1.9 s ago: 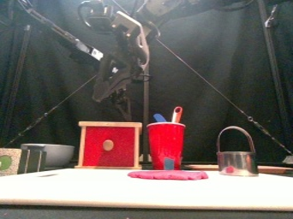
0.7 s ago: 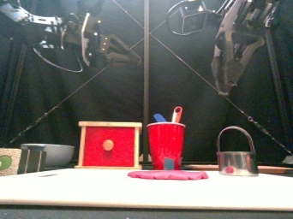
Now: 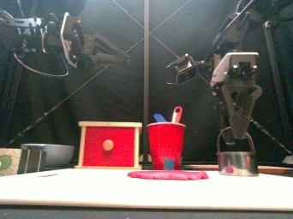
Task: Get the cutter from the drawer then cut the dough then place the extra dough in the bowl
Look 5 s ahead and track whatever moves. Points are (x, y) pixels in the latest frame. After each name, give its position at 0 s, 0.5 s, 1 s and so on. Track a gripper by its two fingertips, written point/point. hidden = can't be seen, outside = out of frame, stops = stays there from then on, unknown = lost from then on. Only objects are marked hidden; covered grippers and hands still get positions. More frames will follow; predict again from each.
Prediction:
round metal cutter with handle: (237, 156) (237, 156) (211, 153) (186, 149) (166, 147) (166, 148) stops
robot's left gripper: (120, 57)/(121, 53) (117, 65)/(117, 62) (112, 74)/(112, 71) (93, 88)/(93, 86) (88, 87)/(88, 84) (88, 88)/(87, 86) (88, 89)/(87, 86) (93, 80)/(91, 77) (107, 77)/(106, 74) (119, 80)/(119, 66) (130, 107)/(128, 94)
robot's right gripper: (232, 124)/(225, 132) (230, 130)/(227, 135) (203, 108)/(202, 112) (171, 110)/(172, 115) (162, 117)/(163, 121) (159, 120)/(160, 124) (157, 107)/(159, 117) (166, 74)/(164, 89) (202, 68)/(190, 84) (207, 62)/(195, 84) (202, 92)/(193, 112)

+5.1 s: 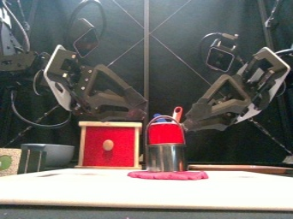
robot's left gripper: (131, 106)/(129, 94) (129, 111)/(124, 100) (136, 120)/(132, 112) (142, 127)/(139, 121) (139, 128)/(135, 124) (140, 129)/(136, 126) (140, 125)/(136, 122) (137, 126)/(133, 124) (134, 128)/(130, 126) (135, 131)/(130, 129) (132, 142)/(127, 141)
robot's right gripper: (198, 99)/(190, 117) (187, 103)/(182, 118) (186, 105)/(181, 121) (182, 113)/(178, 128) (182, 115)/(179, 129) (181, 119)/(178, 133) (181, 124)/(179, 131) (180, 127)/(179, 133) (182, 134)/(180, 139) (190, 143)/(188, 148) (191, 145)/(188, 150)

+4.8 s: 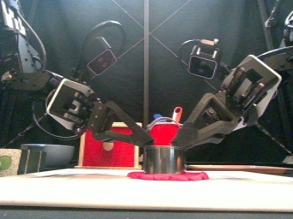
robot's left gripper: (133, 140)/(128, 139) (131, 146)/(126, 145) (130, 150)/(125, 149) (129, 152)/(123, 151) (129, 154)/(123, 154) (128, 155)/(122, 155) (129, 153)/(123, 153) (132, 143)/(125, 142) (133, 137)/(122, 134) (133, 129)/(120, 123) (134, 121)/(123, 114)
robot's right gripper: (190, 143)/(188, 148) (192, 147)/(189, 152) (193, 152)/(191, 157) (197, 156)/(194, 160) (203, 162)/(200, 166) (206, 165)/(202, 168) (204, 164)/(201, 168) (199, 156)/(196, 161) (197, 150)/(192, 160) (192, 134)/(187, 150) (170, 103)/(166, 123)

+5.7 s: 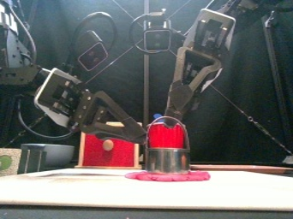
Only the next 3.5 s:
round metal cutter with handle: (168, 152) (168, 153) (168, 153) (168, 153) (168, 152) (168, 142) (181, 123) (203, 124)
robot's left gripper: (132, 126)/(125, 120) (130, 139)/(125, 137) (125, 152)/(120, 152) (125, 153)/(119, 152) (124, 153)/(119, 153) (124, 154)/(119, 153) (123, 155)/(118, 154) (122, 147)/(117, 144)
robot's right gripper: (174, 99)/(169, 119) (172, 94)/(168, 115) (170, 102)/(166, 122) (166, 105)/(162, 124) (167, 111)/(165, 121) (168, 106)/(166, 114) (167, 83)/(165, 91) (210, 100)/(206, 106)

